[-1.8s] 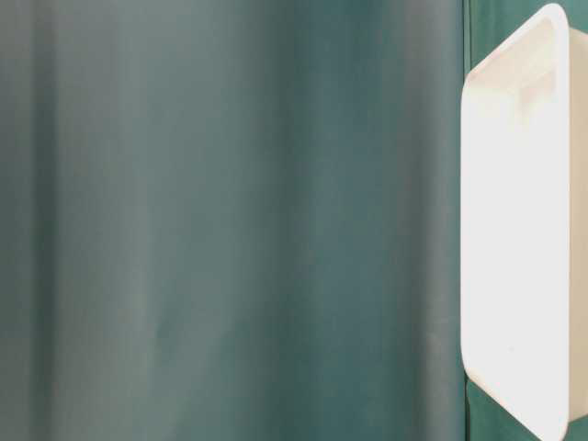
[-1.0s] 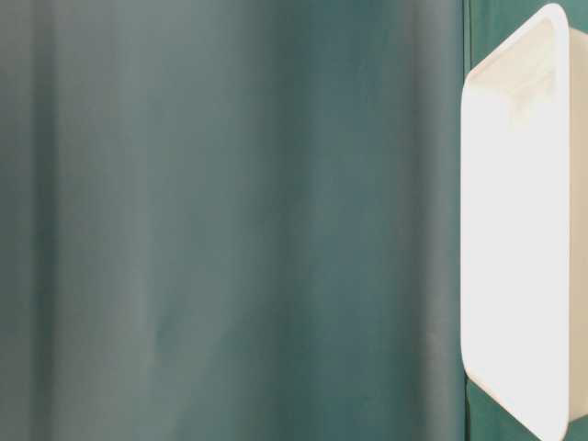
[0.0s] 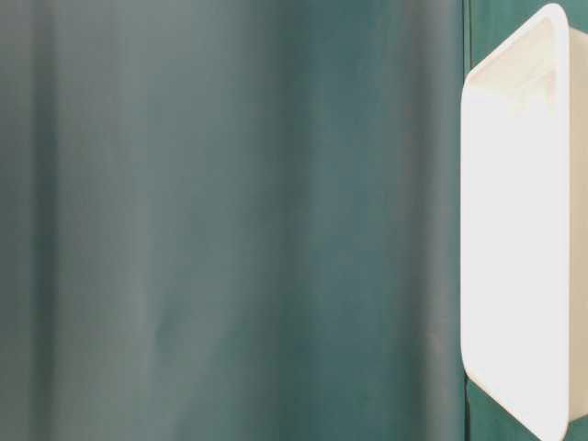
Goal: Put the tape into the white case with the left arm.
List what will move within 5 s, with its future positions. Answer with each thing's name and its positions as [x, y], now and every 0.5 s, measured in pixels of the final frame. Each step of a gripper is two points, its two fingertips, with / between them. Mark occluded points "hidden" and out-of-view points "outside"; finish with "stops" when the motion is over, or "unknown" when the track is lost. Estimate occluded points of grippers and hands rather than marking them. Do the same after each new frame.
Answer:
robot's left gripper: outside outside outside [406, 401]/outside [404, 385]/outside [403, 384]/outside [410, 377]/[441, 434] [490, 336]/[545, 381] [532, 263]/outside [576, 209]/outside outside

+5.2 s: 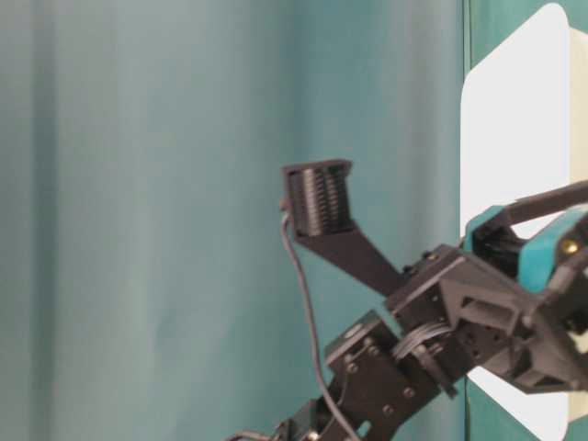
white tape roll: hidden hidden hidden [559, 185] [500, 188] [494, 138] [509, 127] [537, 118] [553, 115] stops
robot's left gripper: outside outside outside [552, 176]/[574, 178] [486, 162]/[503, 161] [488, 114]/[502, 107] [501, 99]/[516, 92] [496, 108]/[541, 84] [470, 130]/[510, 112] [441, 247]/[486, 267] [402, 330]/[443, 373]

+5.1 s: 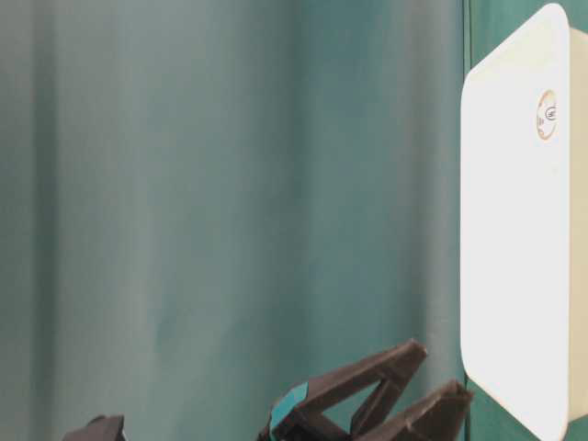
robot's left gripper: [403, 344]/[444, 390] [400, 381]/[441, 437] [398, 386]/outside [457, 404]/outside [534, 360]/outside outside outside outside outside outside outside

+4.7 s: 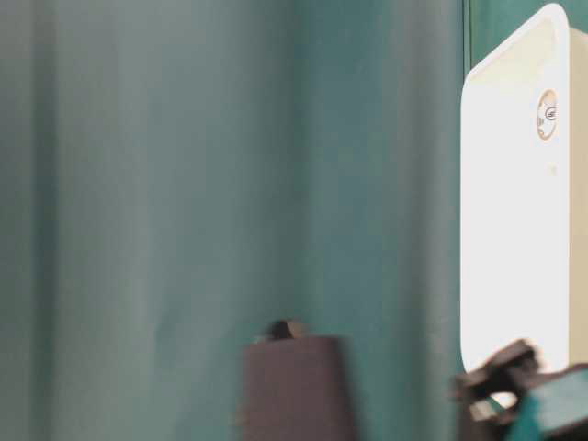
red tape roll: hidden [586, 418] [529, 398] [522, 374] [516, 351] [512, 338] [518, 337] [538, 329] stops
robot's left gripper: outside [586, 398]/outside [473, 361]/[495, 382] [438, 337]/[454, 344] [470, 329]/[485, 331] [476, 327]/[490, 329] [467, 327]/[503, 333] [457, 329]/[506, 339] [409, 352]/[456, 369] [377, 423]/outside outside

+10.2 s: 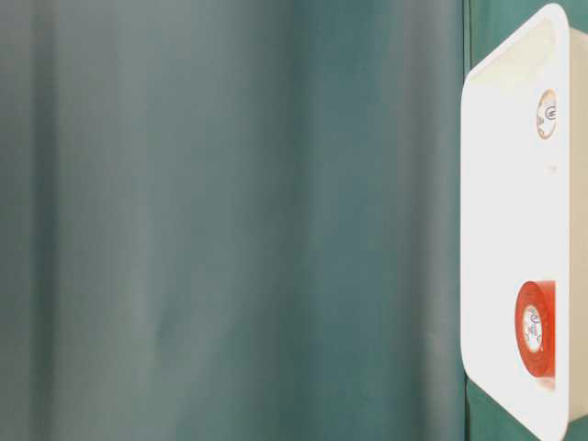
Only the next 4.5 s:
blue tape roll: hidden hidden hidden [479, 272] [464, 237] [465, 226] [480, 224] [515, 221] stops
robot's left gripper: outside outside [495, 345]/[516, 365] [436, 248]/[450, 250] [433, 229]/[443, 225] [438, 228]/[448, 222] [445, 229]/[455, 224] [435, 238]/[474, 220] [417, 261]/[455, 248] [405, 323]/[448, 329]

